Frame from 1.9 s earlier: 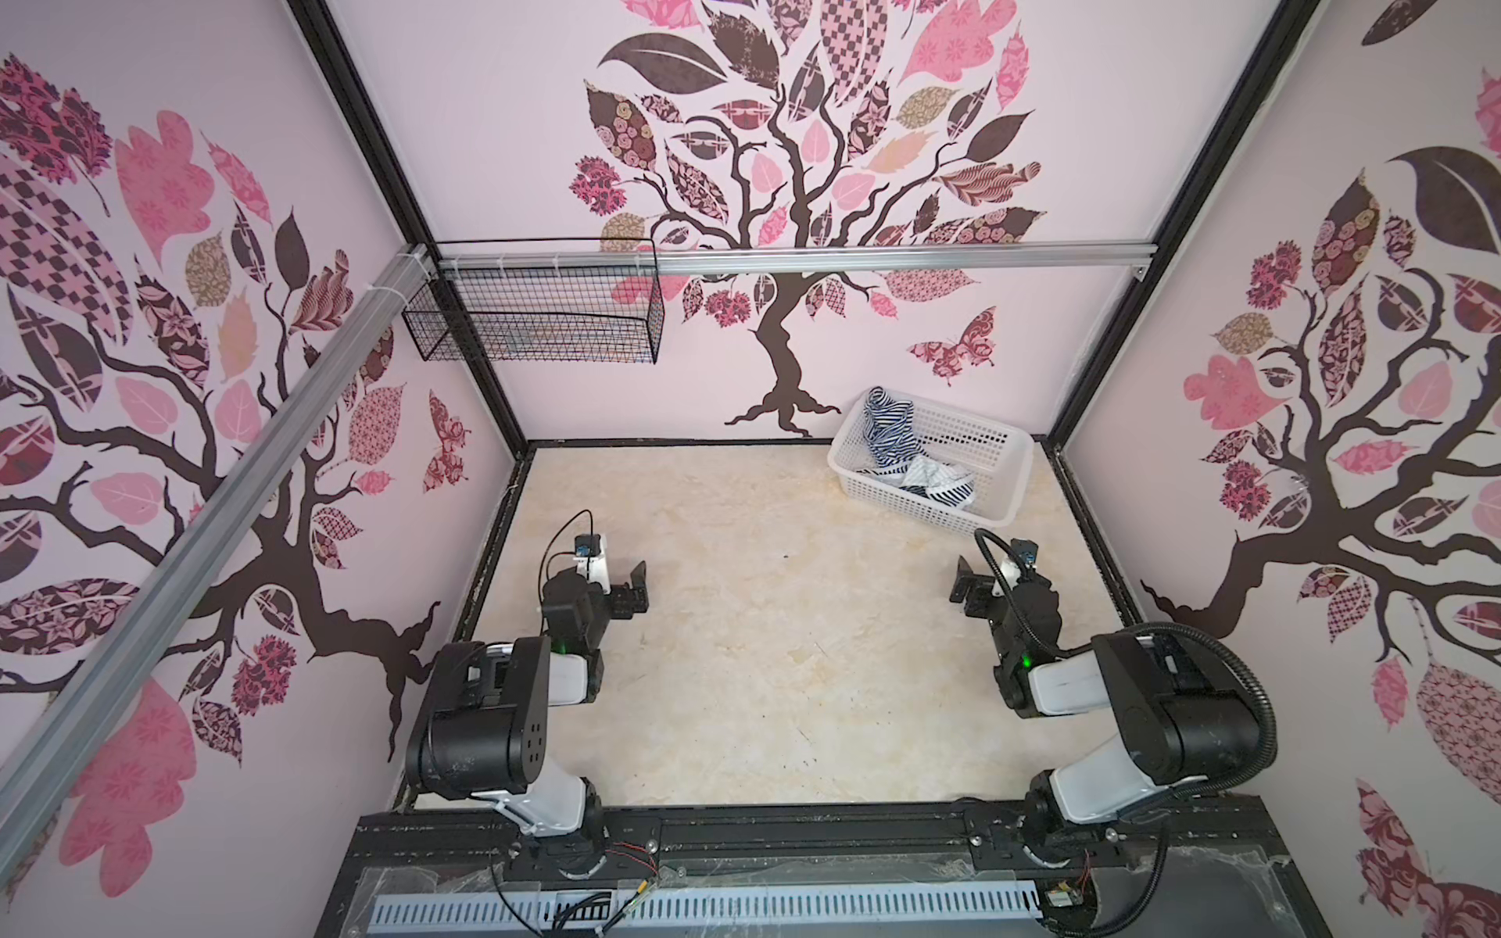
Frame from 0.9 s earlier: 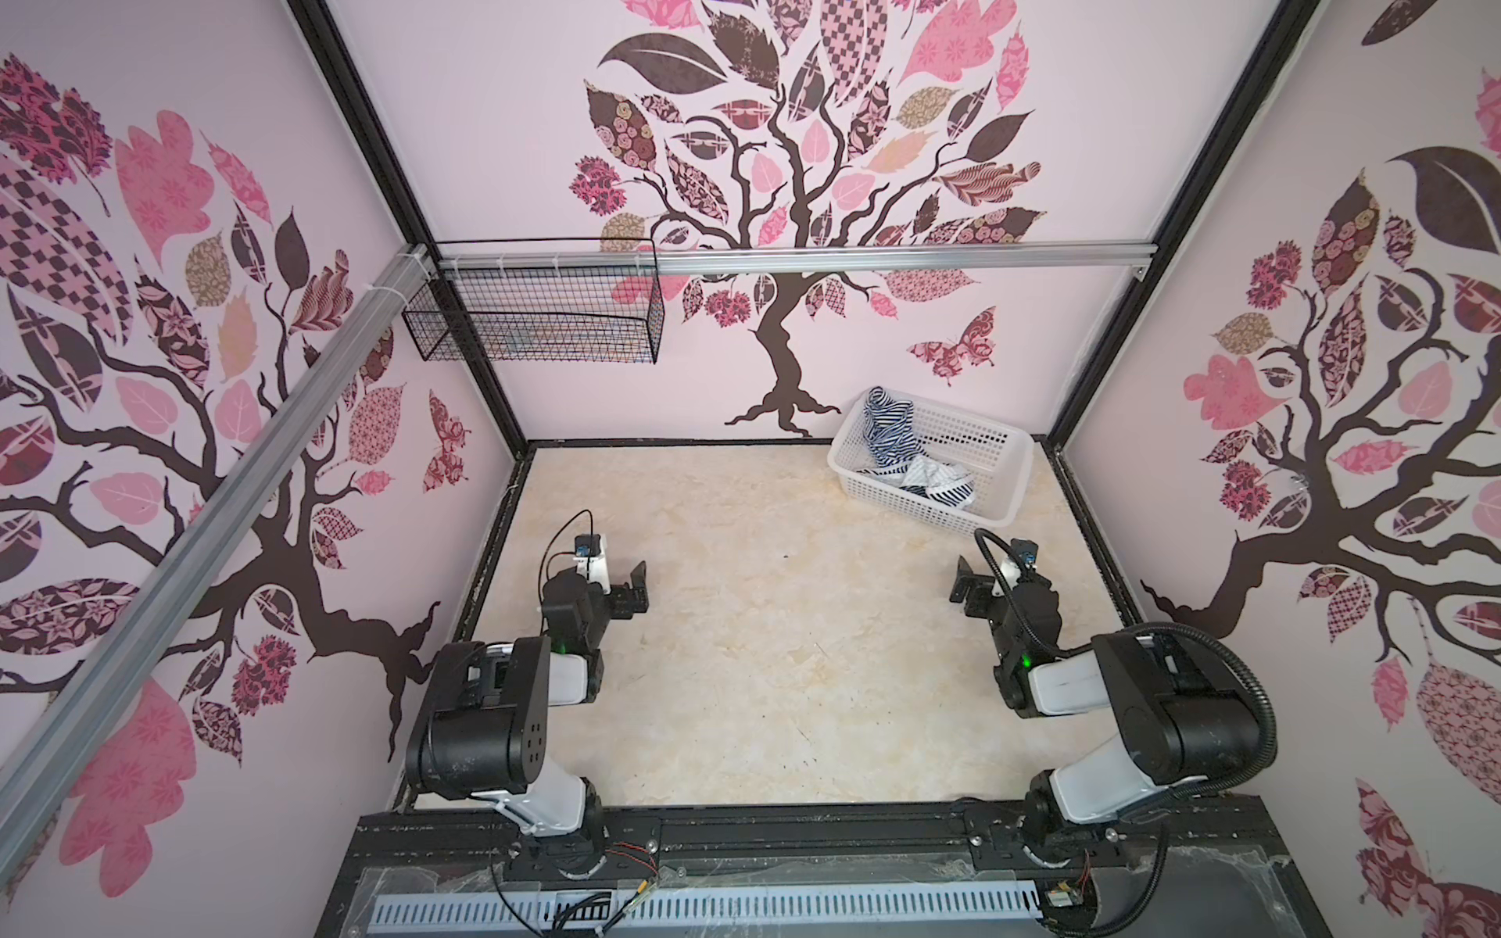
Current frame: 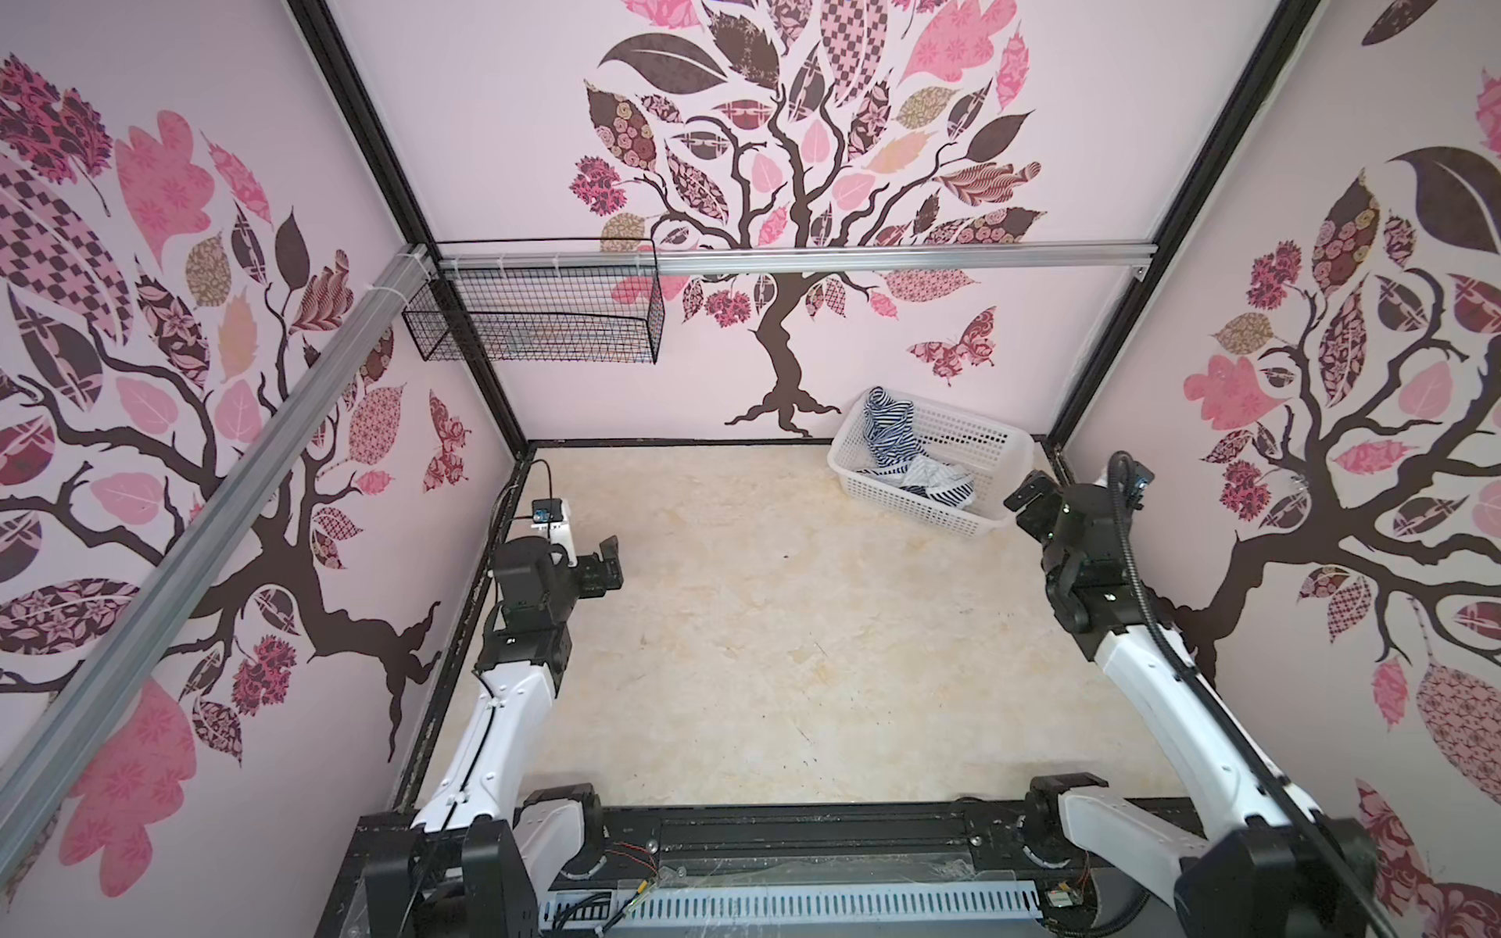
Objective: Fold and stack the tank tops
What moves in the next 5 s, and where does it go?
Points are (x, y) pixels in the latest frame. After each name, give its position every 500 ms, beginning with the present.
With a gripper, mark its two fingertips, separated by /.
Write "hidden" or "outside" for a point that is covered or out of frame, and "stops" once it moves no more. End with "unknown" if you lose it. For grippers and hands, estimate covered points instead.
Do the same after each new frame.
navy and white striped tank top: (910, 453) (910, 453) (910, 453) (910, 453) (910, 453) (910, 453) (910, 453) (921, 454) (950, 456) (930, 554) (882, 598)
robot's left gripper: (555, 544)/(615, 539) (576, 583)/(631, 577) (577, 596)/(630, 598) (582, 610)/(635, 613) (587, 612)/(638, 615) (584, 609)/(636, 612) (580, 606)/(633, 609) (578, 608)/(631, 610) (577, 605)/(631, 608) (583, 600)/(636, 604) (592, 601)/(644, 607)
robot's right gripper: (1032, 474)/(1082, 513) (1004, 381)/(1058, 414) (906, 387)/(943, 408) (882, 434)/(920, 449) (914, 463)/(960, 475) (918, 460)/(961, 472) (925, 475)/(947, 482) (950, 416)/(951, 417) (1000, 261)/(1002, 262) (975, 376)/(976, 376) (853, 505)/(854, 505)

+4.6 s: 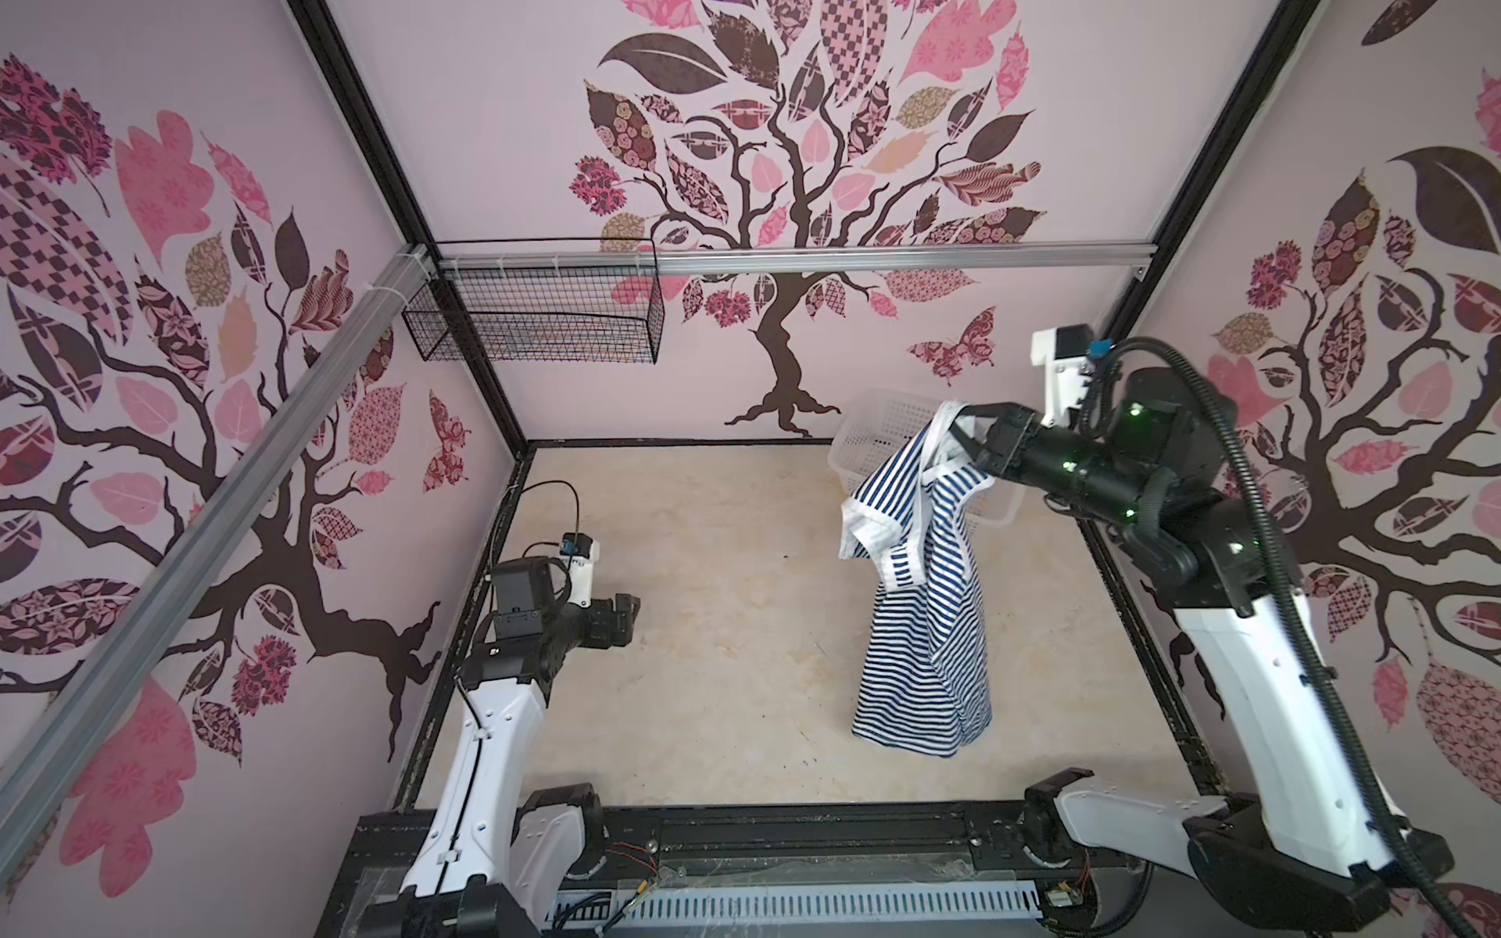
navy and white striped tank top: (919, 586) (873, 600) (848, 616) (828, 628) (828, 628) (828, 628) (828, 628) (825, 622) (807, 583) (776, 531) (756, 569)
robot's left gripper: (585, 599)/(638, 603) (593, 601)/(645, 608) (594, 599)/(646, 607) (645, 608)/(692, 630) (702, 570)/(746, 599) (722, 555)/(764, 581) (727, 578)/(761, 598) (738, 569)/(740, 570) (670, 492)/(672, 493) (609, 439)/(611, 439) (596, 529)/(599, 530)
robot's right gripper: (943, 413)/(943, 413) (829, 508)/(830, 508) (734, 598)/(779, 596) (812, 579)/(863, 585) (905, 603)/(948, 620) (948, 642)/(983, 662) (937, 653)/(965, 669) (947, 615)/(947, 615) (952, 542)/(953, 543) (937, 474)/(937, 474) (923, 559)/(924, 559)

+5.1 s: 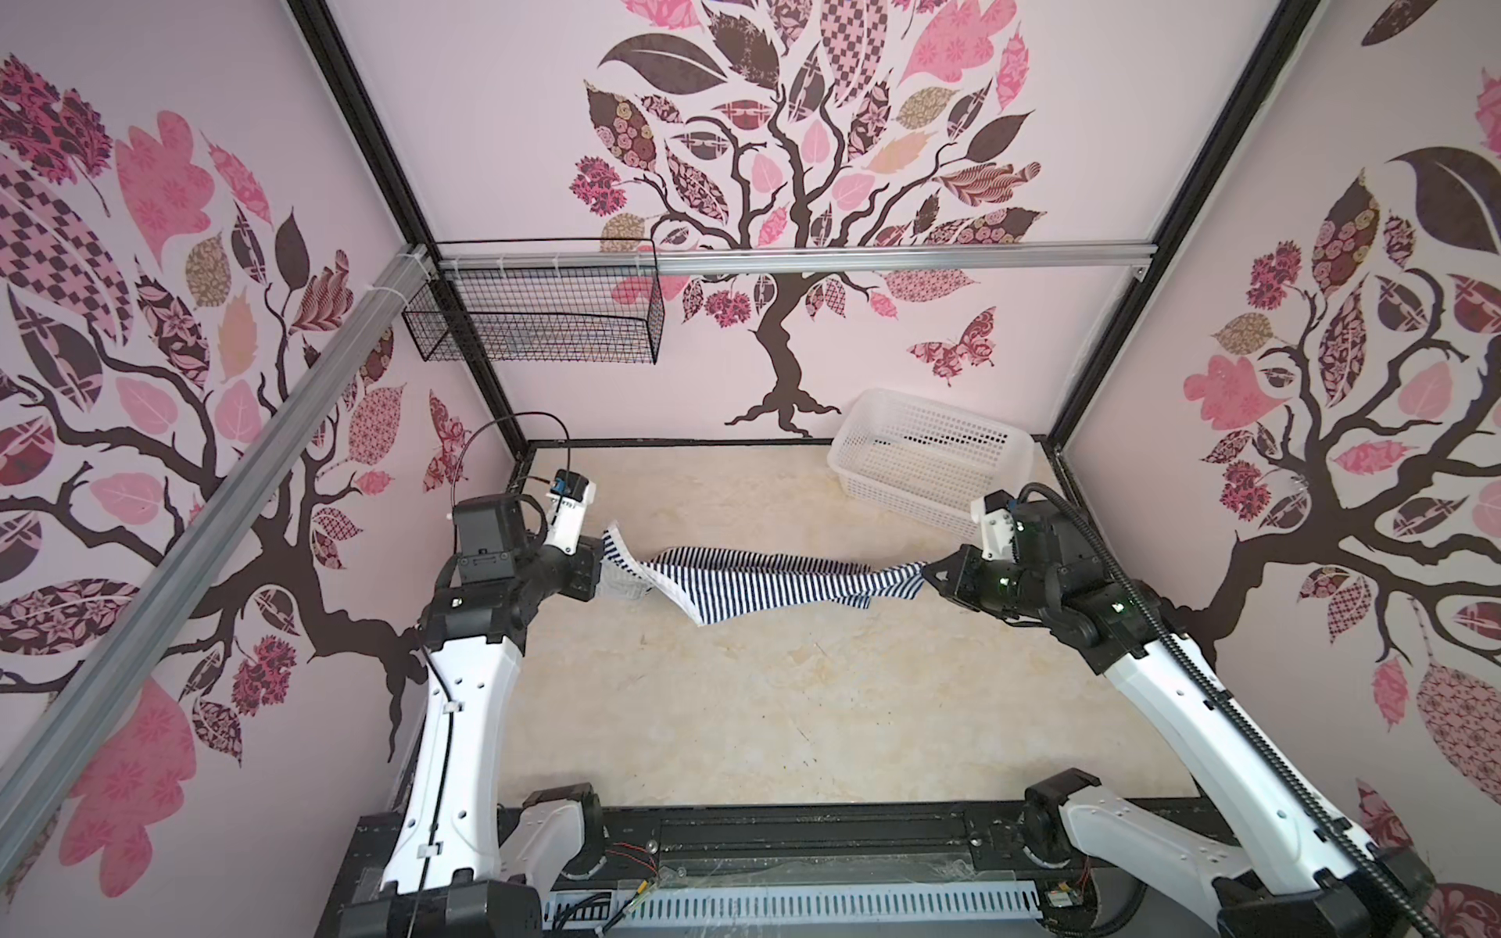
navy and white striped tank top: (753, 582) (755, 561) (763, 591) (748, 571) (740, 485) (736, 583) (736, 610) stops
robot's left gripper: (597, 543)/(599, 544) (562, 479)/(565, 480) (550, 520)/(553, 521) (568, 469)/(570, 469) (544, 443)/(547, 443) (600, 622)/(602, 623) (570, 630)/(605, 645) (572, 616)/(613, 631) (575, 612)/(617, 625) (577, 621)/(615, 631) (584, 633)/(612, 641)
robot's right gripper: (924, 570)/(924, 570) (967, 492)/(968, 492) (979, 500)/(979, 500) (902, 461)/(902, 461) (887, 455)/(888, 455) (884, 634)/(884, 635) (887, 636)/(908, 645) (881, 636)/(903, 645) (876, 648)/(895, 656) (873, 634)/(887, 639) (874, 637)/(887, 642)

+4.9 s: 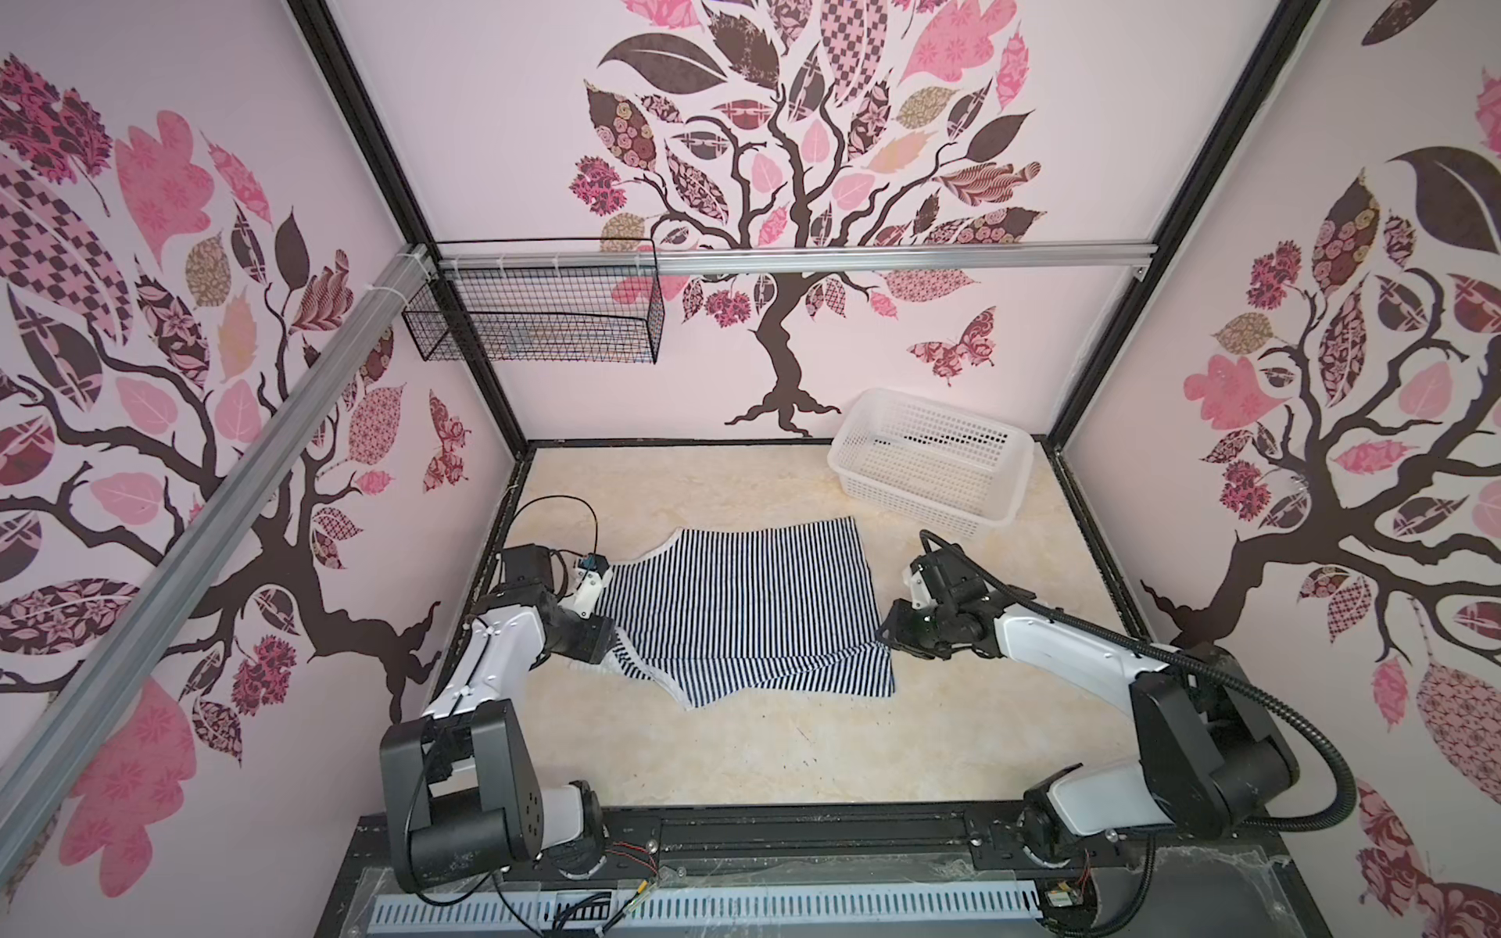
robot's left gripper: (584, 633)/(613, 641) (587, 633)/(608, 639) (593, 636)/(610, 641) (585, 634)/(608, 639) (612, 618)/(649, 644) (670, 694)/(682, 721) (683, 693)/(692, 716) (687, 704)/(690, 713) (684, 701)/(685, 703) (673, 707)/(674, 709) (669, 714)/(670, 716)
robot's right gripper: (875, 636)/(888, 641) (878, 640)/(890, 644) (883, 645)/(884, 645) (882, 648)/(882, 648) (892, 679)/(893, 680) (895, 687)/(896, 687) (894, 686)/(894, 686) (893, 686)/(893, 687) (891, 691)/(892, 691) (888, 706)/(888, 706) (896, 716)/(897, 716)

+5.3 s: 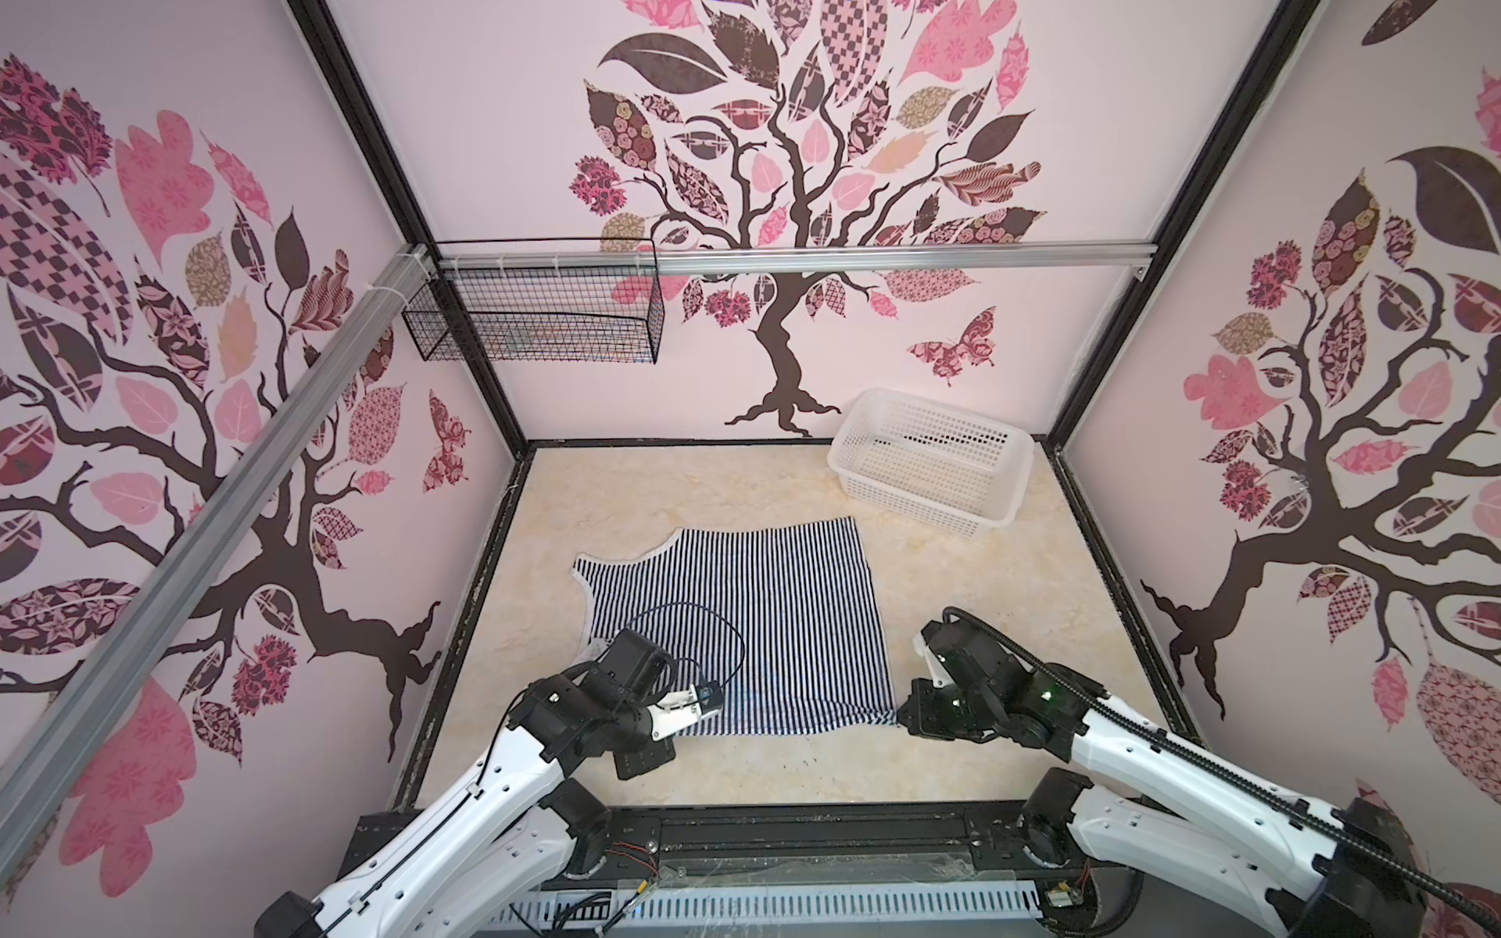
robot's left gripper: (666, 733)/(666, 736) (663, 736)/(664, 747) (654, 706)/(657, 719) (613, 635)/(625, 648) (630, 575)/(642, 584) (640, 555)/(651, 564) (646, 527)/(657, 536) (625, 520)/(642, 532) (603, 591)/(620, 603) (611, 602)/(627, 612) (610, 608)/(621, 615)
robot's right gripper: (898, 718)/(898, 719) (894, 726)/(913, 728) (878, 708)/(898, 712) (843, 689)/(867, 693) (813, 640)/(837, 643) (831, 631)/(856, 637) (829, 606)/(853, 613) (800, 612)/(829, 617) (823, 669)/(851, 673) stops

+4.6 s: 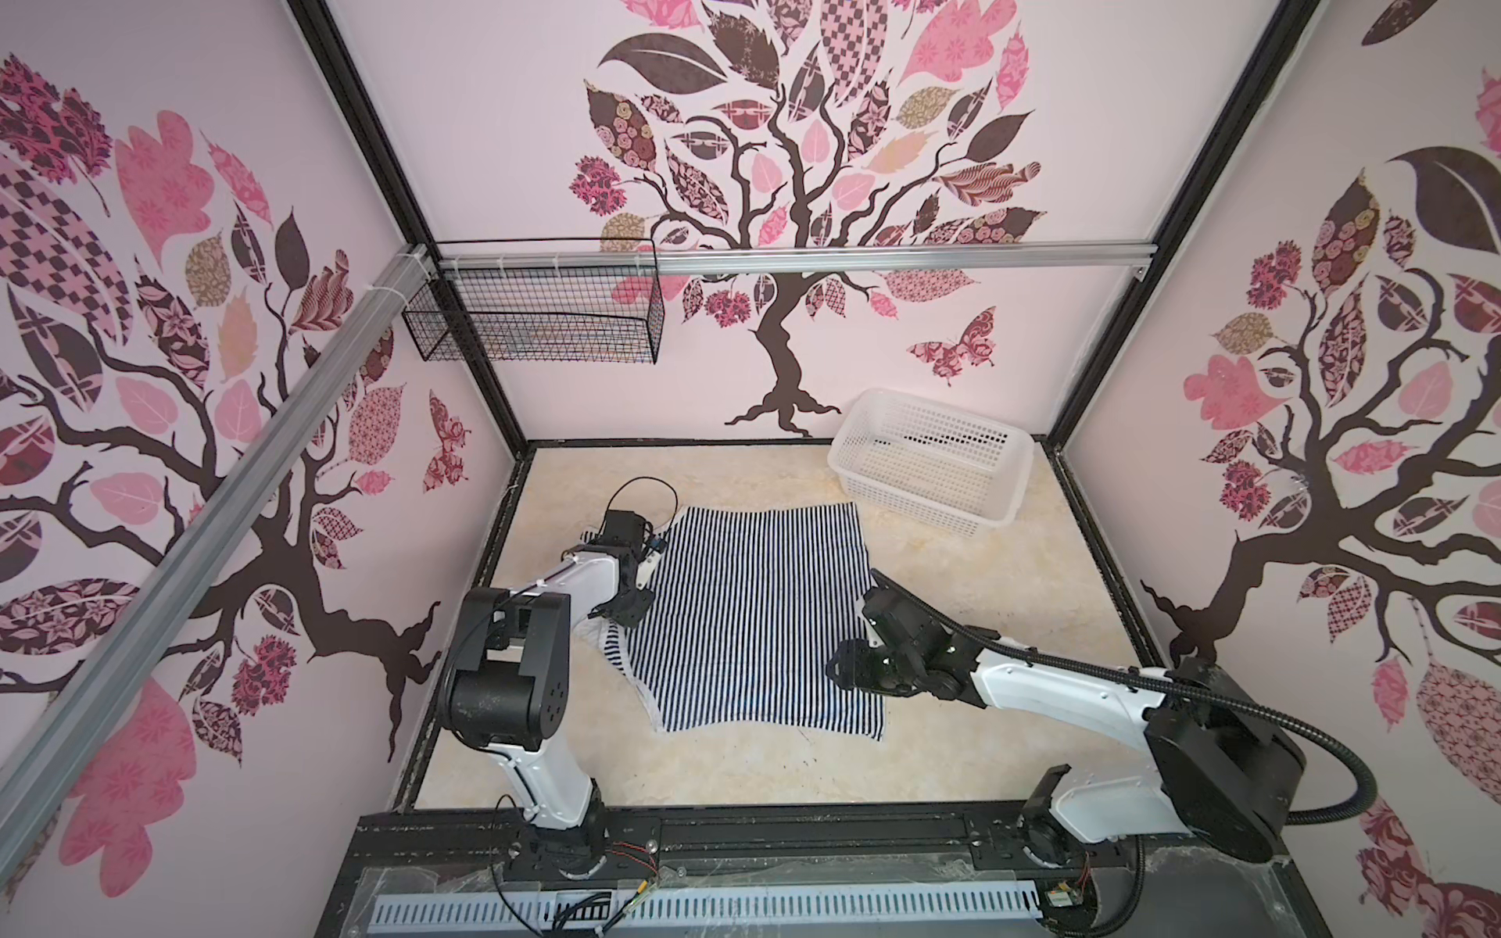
robot's left gripper: (612, 602)/(627, 611) (611, 611)/(618, 615) (601, 609)/(603, 610) (558, 643)/(572, 650) (549, 656)/(569, 666) (584, 639)/(601, 647) (577, 642)/(592, 651) (576, 620)/(594, 631) (588, 623)/(606, 633) (587, 618)/(605, 628) (593, 606)/(609, 614)
robot's right gripper: (826, 672)/(854, 676) (825, 671)/(853, 676) (824, 669)/(851, 675) (826, 673)/(854, 678) (828, 670)/(855, 675) (834, 687)/(862, 692) (844, 702)/(873, 708) (846, 693)/(876, 698) (832, 693)/(861, 699) (852, 706)/(884, 711) (859, 703)/(890, 708)

